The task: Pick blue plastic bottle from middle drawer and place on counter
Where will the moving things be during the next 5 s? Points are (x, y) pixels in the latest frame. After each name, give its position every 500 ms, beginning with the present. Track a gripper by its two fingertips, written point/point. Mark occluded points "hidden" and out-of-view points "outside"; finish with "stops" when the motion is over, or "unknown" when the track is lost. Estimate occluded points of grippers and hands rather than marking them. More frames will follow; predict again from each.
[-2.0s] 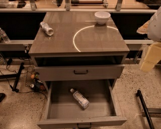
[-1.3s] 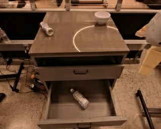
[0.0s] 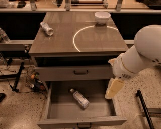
gripper with yellow fingers: (106, 98)/(108, 62) (100, 100)/(104, 67) (94, 100)/(101, 70) (89, 100)/(98, 73) (85, 102)/(94, 76) (77, 105)/(88, 82) (72, 106)/(84, 86) (72, 106)/(85, 88) (73, 107)/(86, 90) (74, 106)/(85, 93) (75, 105)/(83, 96)

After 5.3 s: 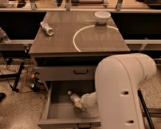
clear plastic bottle with blue label: (78, 101) (80, 99) (82, 97) (86, 97) (88, 97) (89, 84) (90, 80) (87, 60) (84, 39) (72, 28) (62, 21)
gripper with yellow fingers: (76, 105)/(82, 98) (79, 103)/(85, 95) (83, 103)/(87, 92) (89, 104)/(91, 92) (90, 104)/(92, 91) (92, 92)/(95, 78) (93, 89)/(95, 74) (90, 69)/(93, 54) (87, 49)/(91, 34) (74, 38)/(79, 24) (63, 31)/(68, 17)

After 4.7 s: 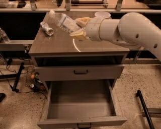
clear plastic bottle with blue label: (68, 25) (63, 20) (64, 20) (69, 21) (70, 25) (74, 26) (75, 26) (79, 27) (86, 30) (93, 31) (96, 27)
gripper with yellow fingers: (70, 35)/(75, 20) (63, 31)/(69, 17) (64, 30)/(70, 17) (67, 30)/(75, 19) (68, 34)/(77, 24) (71, 34)/(80, 26) (72, 35)/(81, 26) (74, 38)/(88, 28) (75, 49)/(101, 31) (77, 49)/(103, 31) (78, 46)/(105, 26)

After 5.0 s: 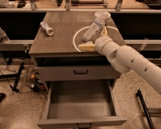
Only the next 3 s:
clear plastic bottle with blue label: (96, 27) (95, 27) (94, 25) (95, 26) (101, 35) (102, 35) (103, 36)
gripper with yellow fingers: (78, 46)/(105, 26) (80, 42)/(105, 21) (80, 40)/(105, 17) (78, 37)/(104, 14) (76, 36)/(101, 11) (82, 34)/(107, 9) (96, 30)/(126, 3)

